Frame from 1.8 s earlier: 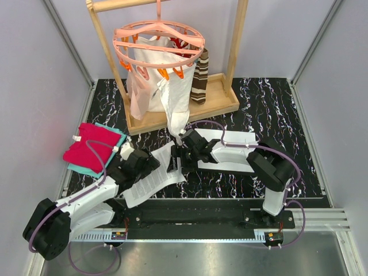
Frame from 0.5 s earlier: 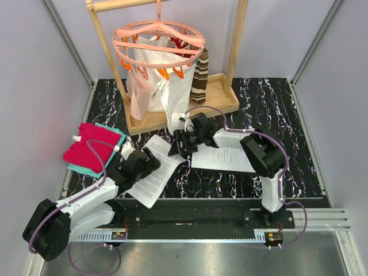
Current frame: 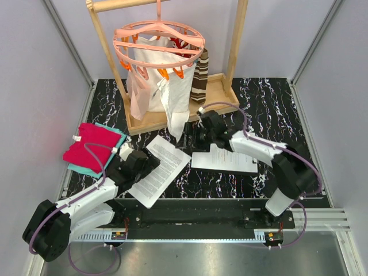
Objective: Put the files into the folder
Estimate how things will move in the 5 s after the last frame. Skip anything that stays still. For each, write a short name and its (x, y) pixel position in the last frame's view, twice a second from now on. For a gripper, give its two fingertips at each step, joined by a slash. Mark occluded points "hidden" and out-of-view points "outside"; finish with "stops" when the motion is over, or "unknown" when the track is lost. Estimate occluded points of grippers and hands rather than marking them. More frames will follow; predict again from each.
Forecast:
robot's left gripper: (145, 171)/(158, 160) (147, 172)/(161, 161) (141, 165)/(157, 156) (142, 171)/(154, 158) (144, 173)/(154, 159) (147, 176)/(156, 162) (149, 179)/(157, 164) stops
robot's right gripper: (177, 147)/(192, 151) (174, 171)/(185, 176) (167, 173)/(177, 179) (163, 171)/(173, 178) (160, 166)/(173, 171) (159, 159)/(171, 164) (161, 162)/(169, 164) (159, 161)/(172, 165) (158, 158)/(171, 164) (157, 162)/(167, 168) (160, 162)/(169, 167)

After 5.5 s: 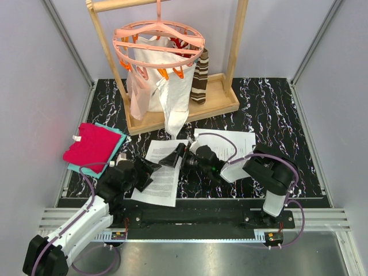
printed paper sheet: (161, 172) (160, 171) (180, 173) (199, 175) (211, 162) (212, 162) (212, 162) (212, 161) (212, 160) (211, 158) (210, 155)
robot's left gripper: (152, 180)/(160, 166) (151, 179)/(160, 165) (150, 171)/(159, 161) (148, 158)/(161, 151) (149, 158)/(162, 152) (156, 159)/(169, 154) (195, 153)/(211, 152) (195, 157)/(210, 157) stops
robot's right gripper: (160, 162)/(168, 168) (162, 164)/(168, 167) (170, 165)/(170, 165) (196, 162)/(196, 161) (214, 149)/(216, 143) (226, 126)/(245, 119) (226, 173)/(241, 178) (230, 170)/(242, 178) (229, 168)/(242, 177) (227, 159)/(239, 167) (225, 155)/(238, 162)

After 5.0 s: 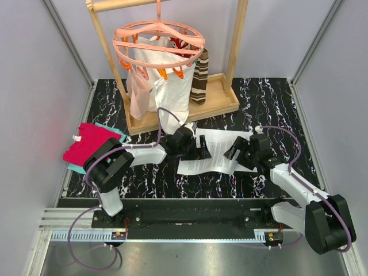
printed paper sheet: (210, 155) (210, 154) (210, 155) (209, 154) (211, 156) (211, 156) (211, 156) (210, 157) (203, 162) stops
white clipboard folder: (225, 150) (225, 150) (225, 150) (225, 150) (225, 150) (225, 150) (225, 150) (217, 152) (206, 156) stops
robot's left gripper: (196, 157)/(210, 156) (195, 158)/(210, 157) (194, 158)/(209, 157) (193, 159)/(208, 157) (194, 154)/(210, 153) (175, 151)/(193, 151) (173, 158)/(191, 158) (176, 155)/(194, 154) (170, 158)/(188, 157) (163, 156)/(182, 155) (164, 154)/(182, 153)
robot's right gripper: (225, 154)/(238, 161) (226, 152)/(240, 156) (228, 150)/(242, 154) (227, 150)/(240, 155) (237, 144)/(253, 152) (245, 136)/(262, 142) (245, 141)/(262, 144) (237, 138)/(251, 141) (225, 143)/(238, 145) (220, 154)/(237, 158) (202, 189)/(216, 190)

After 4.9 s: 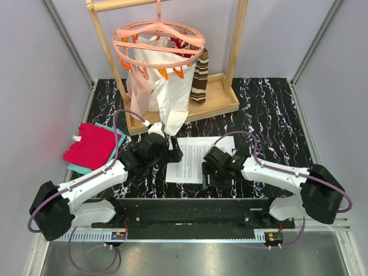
printed paper sheet: (201, 164) (201, 164) (201, 164) (201, 164) (201, 164) (200, 160) (201, 156) stops
robot's left gripper: (163, 155)/(182, 153) (163, 153)/(181, 152) (163, 153)/(181, 152) (163, 153)/(182, 152) (164, 154)/(182, 153) (164, 153)/(182, 152) (166, 154)/(184, 154) (177, 159)/(195, 160) (185, 157)/(202, 158) stops
robot's right gripper: (203, 188)/(218, 189) (197, 184)/(211, 185) (198, 175)/(212, 176) (193, 183)/(210, 183) (195, 185)/(211, 186) (196, 177)/(212, 178) (199, 170)/(218, 171) (234, 143)/(252, 148) (233, 148)/(243, 153) stops

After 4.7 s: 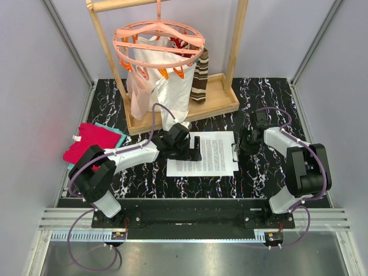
robot's left gripper: (183, 157)/(201, 158) (183, 158)/(200, 159) (183, 158)/(200, 159) (182, 158)/(200, 159) (182, 158)/(199, 159) (181, 159)/(198, 160) (181, 158)/(198, 159) (180, 158)/(197, 159) (180, 157)/(197, 158) (171, 156)/(189, 156) (153, 158)/(171, 156)
robot's right gripper: (235, 150)/(245, 153) (234, 150)/(240, 152) (233, 150)/(238, 151) (230, 146)/(239, 147) (230, 148)/(238, 150) (229, 149)/(236, 150) (226, 149)/(238, 150) (225, 147)/(237, 148) (226, 152)/(237, 152) (229, 152)/(235, 152) (230, 152)/(234, 152)

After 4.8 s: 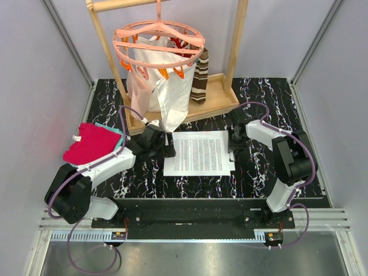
printed paper sheet: (197, 155) (194, 153) (192, 152) (191, 149) (193, 149) (197, 149) (202, 151) (211, 152) (236, 143) stops
white clipboard folder: (201, 151) (197, 150) (195, 149) (193, 147) (193, 147) (198, 149) (203, 150) (211, 151) (237, 142) stops
robot's left gripper: (157, 155)/(175, 152) (152, 160)/(170, 158) (156, 156)/(172, 154) (158, 153)/(175, 151) (161, 153)/(179, 153) (166, 154)/(184, 155) (170, 154)/(188, 156) (165, 156)/(183, 157) (163, 159)/(181, 161) (163, 159)/(181, 161) (163, 144)/(180, 147)
robot's right gripper: (230, 152)/(234, 152) (228, 151)/(232, 152) (224, 150)/(228, 151) (223, 150)/(226, 151) (223, 150)/(226, 151) (227, 151)/(230, 152) (232, 153)/(236, 153) (241, 151)/(245, 151) (265, 140)/(265, 140) (256, 126)/(271, 122) (245, 124)/(265, 127)

